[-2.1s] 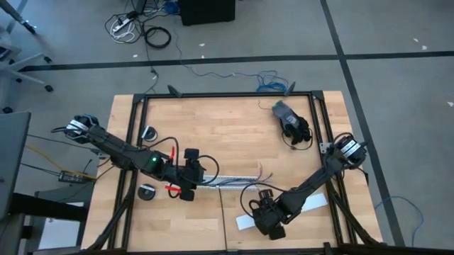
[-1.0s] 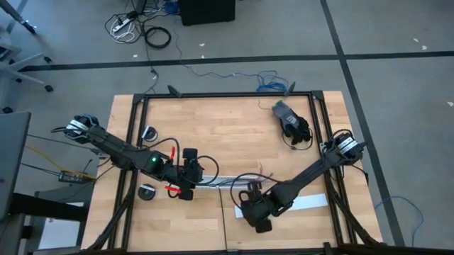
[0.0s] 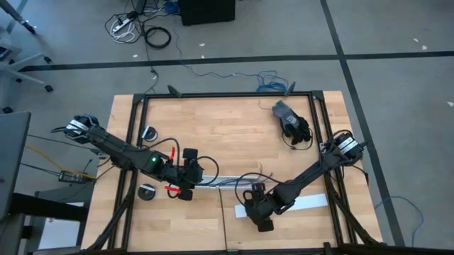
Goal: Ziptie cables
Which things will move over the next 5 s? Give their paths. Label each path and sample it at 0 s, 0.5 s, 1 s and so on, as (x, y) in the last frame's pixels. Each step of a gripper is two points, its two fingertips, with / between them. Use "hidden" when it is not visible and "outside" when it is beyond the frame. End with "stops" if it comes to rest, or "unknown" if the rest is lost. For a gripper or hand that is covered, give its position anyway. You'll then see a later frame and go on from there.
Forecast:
robot's left gripper: (204, 170)/(203, 179) (204, 170)/(203, 179) (204, 170)/(203, 179) (204, 170)/(203, 179) (204, 170)/(203, 179) (204, 170)/(203, 179) (204, 172)/(203, 181) (204, 181)/(202, 189) stops

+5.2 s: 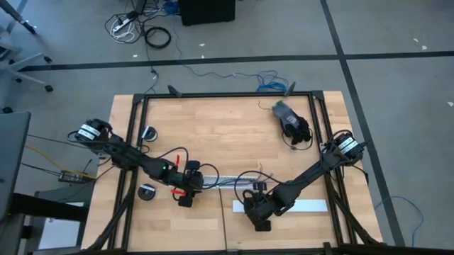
robot's right gripper: (251, 212)/(251, 205) (253, 209)/(253, 204) (253, 212)/(253, 203) (258, 213)/(257, 198) (257, 211)/(258, 197) (257, 209)/(258, 200) (254, 211)/(254, 205) (255, 209)/(255, 205) (252, 211)/(253, 199) stops

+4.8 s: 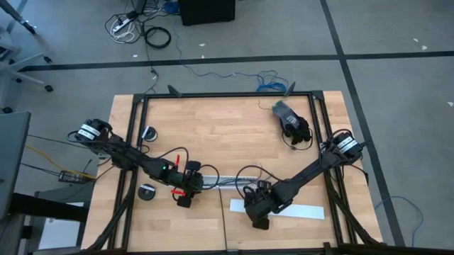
flat white duct cover: (277, 209) (277, 209) (277, 209) (277, 208) (276, 208) (275, 206) (275, 205) (274, 205) (273, 203) stops
robot's right gripper: (253, 213)/(255, 201) (253, 214)/(255, 202) (254, 215)/(255, 202) (255, 214)/(254, 202) (253, 213)/(253, 203) (252, 212)/(252, 201) (252, 211)/(252, 198) (252, 210)/(251, 201) (252, 208)/(251, 202) (248, 206)/(248, 206) (249, 204)/(249, 204)

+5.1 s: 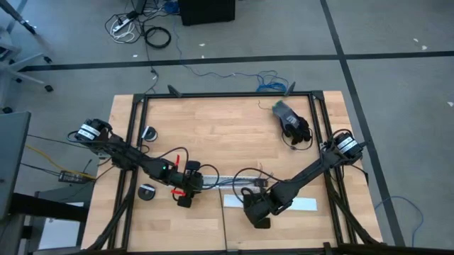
flat white duct cover: (270, 203) (270, 203) (270, 203) (270, 203) (270, 203) (268, 203) (244, 203) (239, 204) stops
robot's left gripper: (203, 184)/(201, 192) (203, 184)/(201, 192) (203, 184)/(201, 192) (202, 184)/(199, 191) (199, 184)/(197, 191) (199, 184)/(197, 192) (199, 184)/(197, 192) (196, 188)/(194, 195) (191, 185)/(190, 190) (192, 184)/(190, 192) (196, 183)/(193, 193)
robot's right gripper: (253, 205)/(253, 205) (289, 205)/(289, 205) (311, 202)/(311, 202) (321, 207)/(321, 207) (322, 211)/(322, 211) (316, 208)/(316, 208) (294, 204)/(294, 204) (289, 203)/(289, 203) stops

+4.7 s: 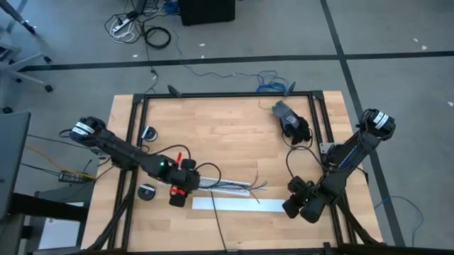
white slotted cable duct: (204, 184) (204, 184) (204, 184) (201, 183) (197, 183) (194, 182) (195, 181) (196, 177) (199, 171) (202, 165) (204, 163)
bundle of coloured wires: (216, 186) (216, 186) (216, 186) (212, 186) (208, 186) (205, 186) (205, 185) (207, 181) (209, 173) (212, 166) (214, 164)
black zip tie: (217, 218) (217, 218) (217, 218) (209, 217) (200, 216) (193, 215) (193, 213) (194, 209) (203, 203) (215, 197) (219, 196)
robot's left gripper: (195, 183)/(192, 192) (192, 189)/(190, 199) (192, 202)/(193, 211) (191, 198)/(194, 201) (194, 203)/(196, 208) (197, 198)/(195, 209) (186, 179)/(184, 188) (188, 168)/(187, 175) (189, 166)/(189, 166) (194, 159)/(194, 159) (196, 155)/(196, 161)
robot's right gripper: (288, 201)/(288, 201) (287, 200)/(287, 200) (285, 198)/(285, 198) (281, 195)/(281, 195) (279, 192)/(279, 192) (279, 192)/(279, 192) (278, 193)/(278, 193) (278, 193)/(278, 193) (277, 192)/(277, 192) (277, 195)/(277, 195) (278, 197)/(278, 197)

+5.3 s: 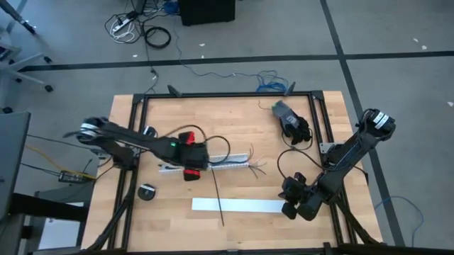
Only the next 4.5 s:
robot's left gripper: (196, 151)/(197, 160) (192, 178)/(194, 185) (192, 198)/(195, 201) (188, 200)/(191, 202) (185, 198)/(188, 201) (186, 201)/(190, 205) (188, 204)/(191, 208) stops
robot's right gripper: (278, 196)/(279, 196) (277, 198)/(277, 198) (286, 207)/(286, 207) (288, 212)/(289, 210) (284, 209)/(288, 204) (280, 209)/(284, 204) (274, 214)/(278, 209) (273, 213)/(276, 208) (274, 207)/(276, 203) (272, 195)/(273, 192)

